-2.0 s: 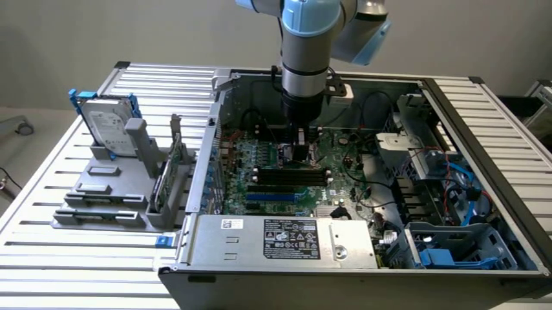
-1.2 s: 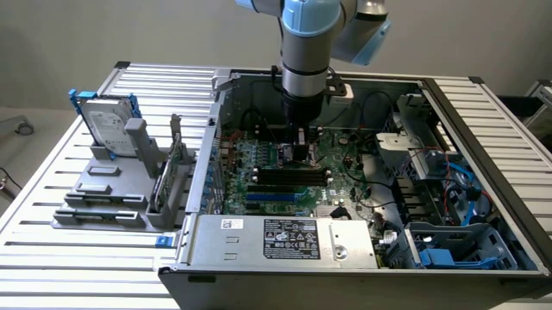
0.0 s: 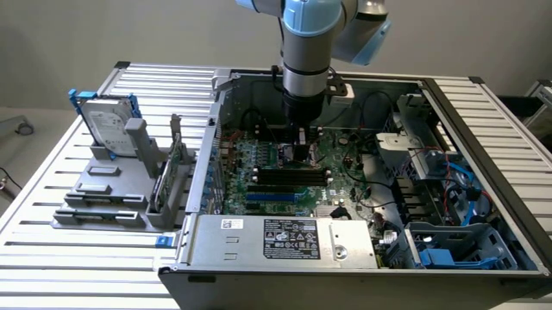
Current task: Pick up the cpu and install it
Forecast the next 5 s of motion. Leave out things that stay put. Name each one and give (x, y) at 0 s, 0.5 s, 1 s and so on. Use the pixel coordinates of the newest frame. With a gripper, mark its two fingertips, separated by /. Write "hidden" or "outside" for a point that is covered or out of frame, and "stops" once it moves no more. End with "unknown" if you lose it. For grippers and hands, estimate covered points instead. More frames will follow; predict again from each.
gripper: (298, 163)/(297, 145) (298, 163)/(297, 145) (298, 162)/(297, 144) (299, 159)/(297, 141) (299, 156)/(297, 140) (298, 151)/(297, 143) (294, 146)/(294, 145) (287, 145)/(287, 145) (280, 145)/(280, 145) stops

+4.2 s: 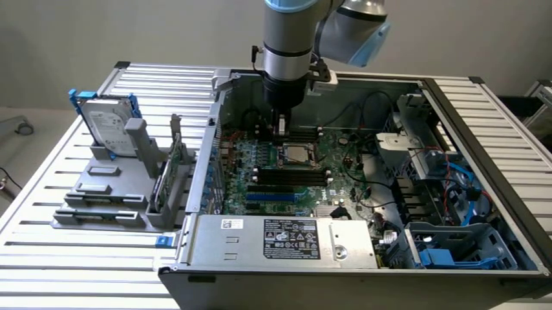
gripper: (279, 144)/(279, 144) (279, 144)/(279, 144) (279, 144)/(279, 144) (279, 144)/(279, 144) (281, 142)/(281, 142) (289, 138)/(289, 138) (300, 136)/(300, 136) (311, 135)/(311, 135) (323, 132)/(323, 132) (331, 132)/(331, 132) (338, 132)/(338, 132)

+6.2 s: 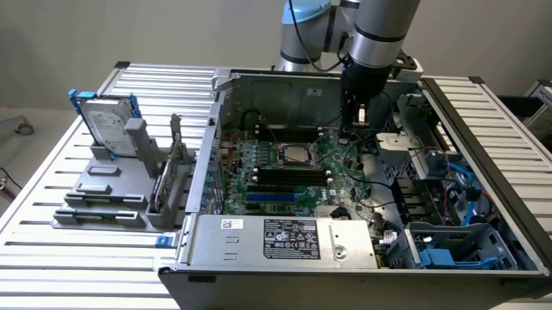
metal CPU socket load plate: (326, 146) (326, 146) (324, 145) (320, 144) (315, 144) (307, 146) (301, 149) (297, 153) stops
gripper: (344, 136)/(344, 136) (343, 139)/(343, 139) (340, 140)/(340, 140) (334, 140)/(334, 139) (328, 139)/(328, 139) (321, 139)/(321, 139) (314, 138)/(314, 138) (307, 139)/(307, 138) (300, 140)/(300, 139) (295, 141)/(295, 141) (289, 143)/(289, 143)

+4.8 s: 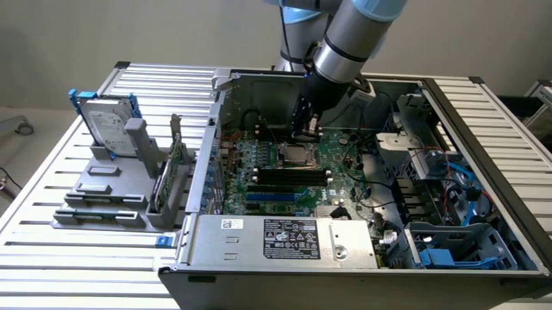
gripper: (291, 142)/(291, 142) (287, 144)/(287, 144) (284, 146)/(284, 146) (283, 148)/(283, 148) (282, 149)/(282, 149) stops

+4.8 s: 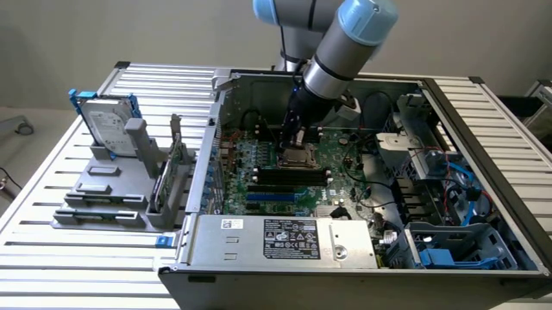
gripper: (280, 151)/(280, 151) (277, 149)/(277, 149) (272, 148)/(272, 147) (268, 146)/(268, 146) (264, 145)/(264, 145) (263, 145)/(263, 145) (263, 144)/(263, 144) (263, 144)/(263, 144) (263, 144)/(263, 144) (258, 143)/(258, 143) (257, 142)/(257, 142)

